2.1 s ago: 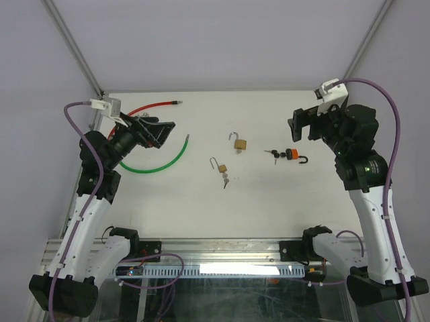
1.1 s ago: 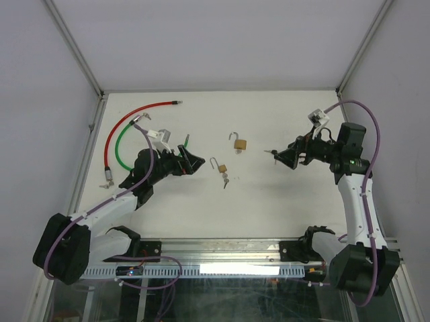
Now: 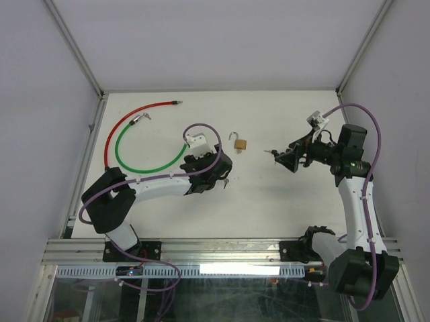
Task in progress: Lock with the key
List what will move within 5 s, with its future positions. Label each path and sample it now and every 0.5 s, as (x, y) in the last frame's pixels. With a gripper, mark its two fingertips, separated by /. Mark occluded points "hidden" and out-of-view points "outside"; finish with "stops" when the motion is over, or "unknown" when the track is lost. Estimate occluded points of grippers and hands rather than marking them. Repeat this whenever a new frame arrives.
robot's left gripper: (203, 167)/(222, 160) (214, 166)/(235, 163) (216, 168)/(239, 167) (214, 168)/(233, 163) (213, 165)/(227, 160) (215, 167)/(227, 163) (215, 168)/(226, 164) (217, 170)/(227, 167) (217, 169)/(226, 167) (217, 168)/(225, 167) (216, 167)/(223, 167)

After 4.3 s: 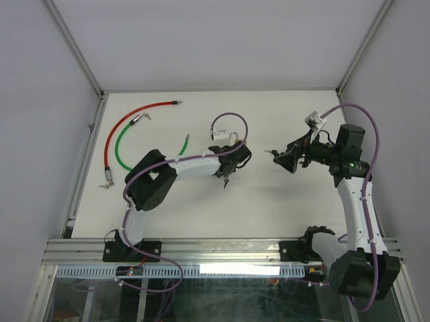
small brass padlock with long shackle: hidden hidden hidden hidden (241, 183) (244, 189) (247, 195) (247, 195) (246, 192) (246, 192) (250, 188)
small silver keys on a ring: (225, 180) (225, 183) (224, 186) hidden hidden hidden (230, 204) hidden (235, 197) (236, 199) (238, 192)
robot's left gripper: (217, 169)/(225, 167) (216, 168)/(223, 167) (221, 169)/(228, 170) (231, 177)/(236, 181) (237, 186)/(240, 193) (242, 193)/(243, 200) (243, 196)/(244, 203) (245, 195)/(245, 202) (243, 186)/(246, 199) (227, 169)/(235, 184) (217, 162)/(226, 178)
robot's right gripper: (274, 159)/(287, 146) (272, 159)/(285, 147) (268, 161)/(277, 155) (266, 168)/(273, 155) (261, 186)/(264, 166) (258, 189)/(259, 172) (254, 193)/(253, 184) (252, 192)/(252, 191) (253, 189)/(253, 189) (254, 189)/(254, 189) (258, 186)/(258, 185)

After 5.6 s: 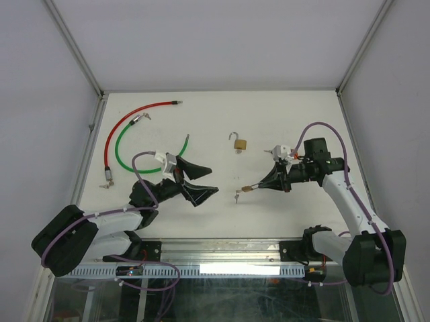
small brass padlock with long shackle: (250, 188) (248, 190) (248, 191) (247, 192) (247, 192) (247, 192) (247, 193) (247, 193) (247, 193) (247, 193) (245, 197)
robot's left gripper: (211, 169)/(218, 187) (215, 174)/(219, 198) (228, 179)/(229, 198) (237, 185)/(239, 198) (243, 185)/(244, 196) (244, 187)/(246, 197) (244, 187)/(246, 197) (244, 187)/(245, 198) (244, 191)/(244, 197) (244, 195)/(244, 197) (243, 199)/(243, 201)
robot's right gripper: (258, 185)/(258, 185) (257, 187)/(257, 187) (256, 188)/(256, 187) (255, 189)/(255, 188) (255, 189)/(255, 189) (254, 189)/(254, 189) (254, 190)/(254, 189) (254, 190)/(254, 189) (254, 190)/(254, 189) (254, 190)/(254, 189) (252, 194)/(252, 193)

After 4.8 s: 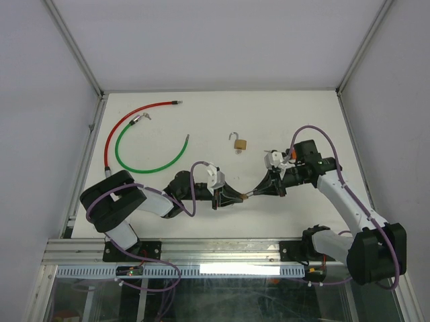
small brass padlock with long shackle: (247, 195) (243, 199) (237, 204) (231, 204) (230, 204) (233, 200) (241, 192) stops
small silver keys on a ring: hidden (230, 207) (225, 211) (220, 212) (220, 212) (224, 207) (231, 199) (232, 197) hidden hidden hidden
robot's left gripper: (244, 198)/(244, 200) (241, 202)/(241, 204) (235, 206)/(235, 208) (229, 205)/(230, 207) (225, 203)/(226, 205) (227, 186)/(233, 203) (226, 173)/(235, 190) (220, 175)/(230, 186) (222, 182)/(232, 196) (228, 184)/(235, 194) (233, 188)/(236, 192)
robot's right gripper: (253, 192)/(253, 192) (249, 196)/(249, 196) (241, 201)/(241, 201) (234, 202)/(234, 201) (230, 201)/(230, 201) (239, 196)/(239, 196) (249, 187)/(249, 187) stops

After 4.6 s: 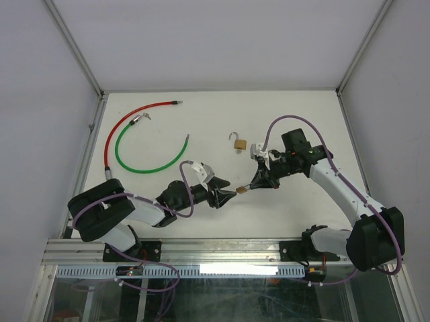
small brass padlock with long shackle: (243, 189) (243, 190) (243, 191) (240, 190) (242, 190) (245, 192) (246, 190) (246, 189) (245, 188) (240, 187) (214, 191)
small silver keys on a ring: hidden hidden hidden hidden hidden (221, 206) (218, 197) (215, 188) (211, 184) (207, 182) hidden
robot's left gripper: (230, 183)/(236, 192) (234, 189)/(236, 193) (238, 194)/(238, 194) (233, 192)/(234, 193) (232, 192)/(232, 193) (226, 204)/(226, 205) (225, 194)/(225, 195) (218, 185)/(218, 185) (212, 179)/(213, 180) (207, 177)/(208, 178) (178, 183)/(179, 183)
robot's right gripper: (250, 186)/(250, 186) (250, 186)/(250, 186) (250, 187)/(250, 187) (248, 188)/(248, 188) (248, 188)/(248, 187) (253, 191)/(253, 191) (254, 187)/(254, 187) (253, 187)/(253, 187) (253, 186)/(253, 186) (250, 184)/(250, 183) (219, 182)/(219, 181)

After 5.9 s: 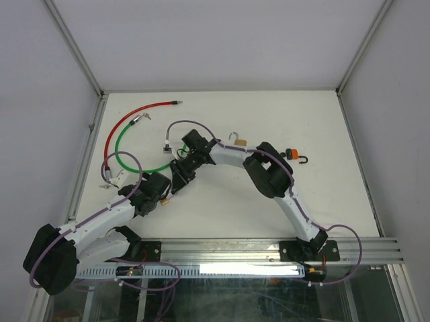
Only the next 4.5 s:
robot's left gripper: (148, 202)/(158, 186) (150, 190)/(164, 172) (172, 171)/(187, 164) (194, 155)/(210, 154) (207, 153)/(221, 152) (216, 149)/(230, 147) (227, 140)/(244, 137) (228, 141)/(245, 141) (231, 143)/(247, 143) (232, 142)/(247, 143)
robot's right gripper: (173, 192)/(176, 189) (214, 169)/(215, 159) (257, 162)/(262, 151) (265, 156)/(271, 147) stops

